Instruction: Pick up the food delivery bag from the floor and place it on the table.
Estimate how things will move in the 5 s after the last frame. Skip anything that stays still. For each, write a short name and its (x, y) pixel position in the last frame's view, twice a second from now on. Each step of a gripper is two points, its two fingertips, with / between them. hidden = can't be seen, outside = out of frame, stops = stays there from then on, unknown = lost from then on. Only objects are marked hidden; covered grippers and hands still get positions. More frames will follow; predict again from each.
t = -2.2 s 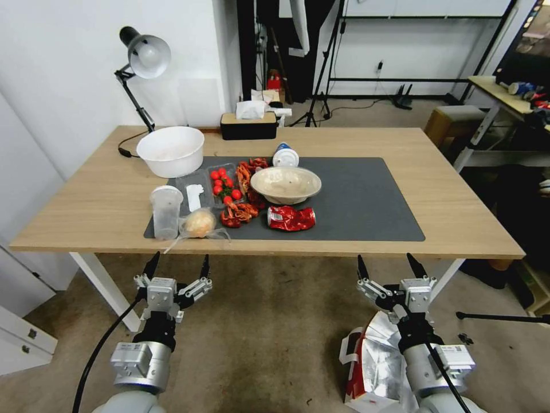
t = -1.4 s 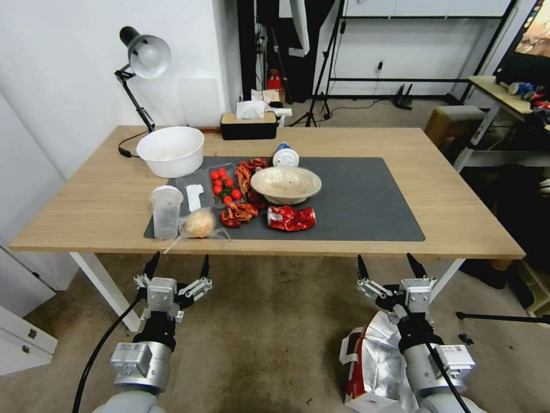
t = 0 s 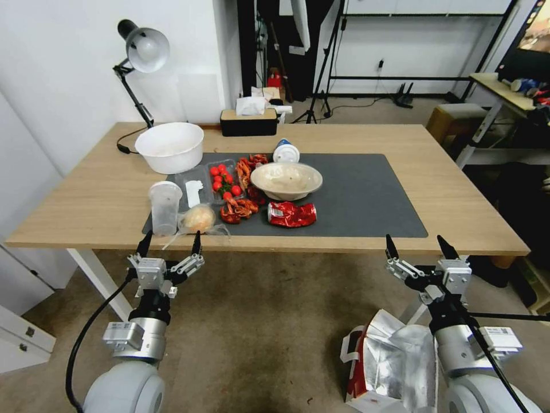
red and white delivery bag: (390, 369) (393, 367) (395, 365) (397, 364) (399, 362) (402, 360) (404, 358) (407, 357) (410, 355) (412, 354) (414, 353)
robot's right gripper: (438, 237)/(389, 236) (438, 237)/(389, 236) (432, 236)/(384, 236) (429, 236)/(381, 237) stops

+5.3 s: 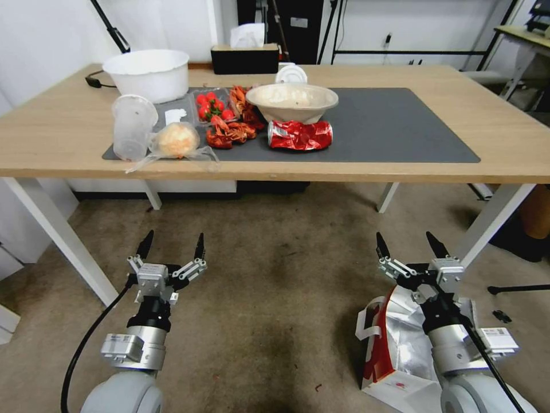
red and white delivery bag: (416, 352) (419, 351) (423, 349) (427, 347) (431, 346) (436, 344) stops
robot's right gripper: (427, 233)/(380, 234) (427, 233)/(380, 234) (428, 235)/(381, 234) (429, 234)/(382, 234) (429, 233)/(381, 233) (431, 232)/(383, 232) (432, 232)/(384, 232) (470, 234)/(417, 233) (518, 256)/(462, 252) (533, 279)/(479, 272) (527, 285)/(477, 278)

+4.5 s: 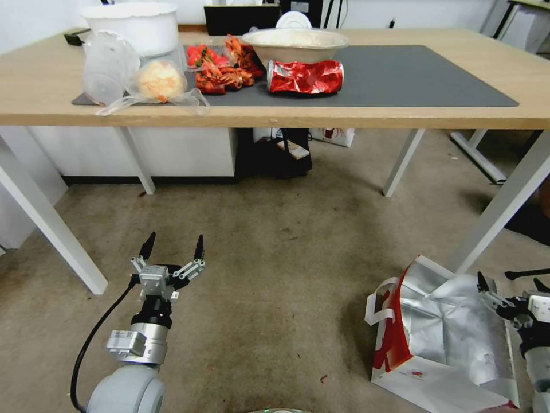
red and white delivery bag: (439, 342) (439, 342) (439, 342) (439, 342) (439, 341) (436, 333) (426, 316) (415, 307) (403, 308) (391, 313) (381, 318)
robot's right gripper: (533, 277)/(479, 271) (527, 285)/(477, 278) (522, 287)/(477, 282) (501, 291)/(481, 288) (489, 292)/(489, 292) (477, 277)/(477, 277) (455, 238)/(454, 238) (428, 203)/(428, 203) (398, 194)/(398, 194) (369, 190)/(369, 190) (360, 196)/(360, 196)

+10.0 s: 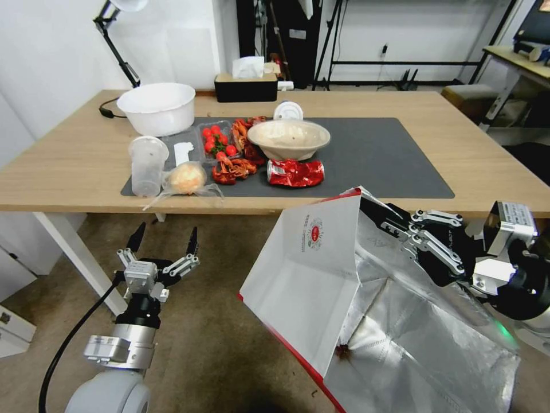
red and white delivery bag: (381, 324) (381, 324) (381, 323) (381, 323) (381, 323) (381, 323) (381, 323) (382, 316) (389, 266) (413, 191) (436, 150)
robot's left gripper: (147, 223)/(196, 228) (149, 224)/(198, 229) (150, 224)/(199, 229) (151, 225)/(199, 231) (149, 225)/(198, 230) (149, 224)/(198, 229) (151, 223)/(200, 228) (151, 223)/(200, 229) (153, 223)/(202, 229) (155, 225)/(204, 231) (160, 227)/(208, 234)
robot's right gripper: (363, 204)/(363, 205) (363, 205)/(363, 205) (364, 204)/(364, 204) (365, 204)/(365, 204) (365, 204)/(364, 205) (364, 205)/(364, 205) (364, 205)/(364, 205) (372, 189)/(372, 190) (407, 128)/(407, 128) (462, 50)/(462, 50) (526, 10)/(525, 10)

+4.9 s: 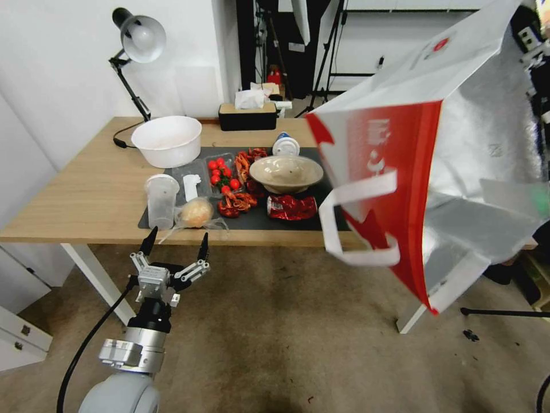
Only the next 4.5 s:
red and white delivery bag: (433, 151) (448, 145) (452, 143) (447, 141) (442, 140) (432, 140) (422, 140) stops
robot's left gripper: (159, 227)/(207, 233) (161, 228)/(209, 235) (162, 228)/(210, 235) (163, 228)/(212, 236) (164, 228)/(212, 236) (165, 227)/(213, 235) (163, 228)/(212, 235) (162, 229)/(209, 236) (161, 236)/(206, 243) (162, 246)/(206, 251)
robot's right gripper: (518, 12)/(517, 12) (527, 33)/(527, 33) (525, 59)/(525, 59) (519, 73)/(518, 72) (527, 73)/(512, 63) (544, 74)/(515, 57) (545, 80)/(513, 65) (525, 120)/(477, 117) (489, 178)/(439, 179) (463, 227)/(418, 228)

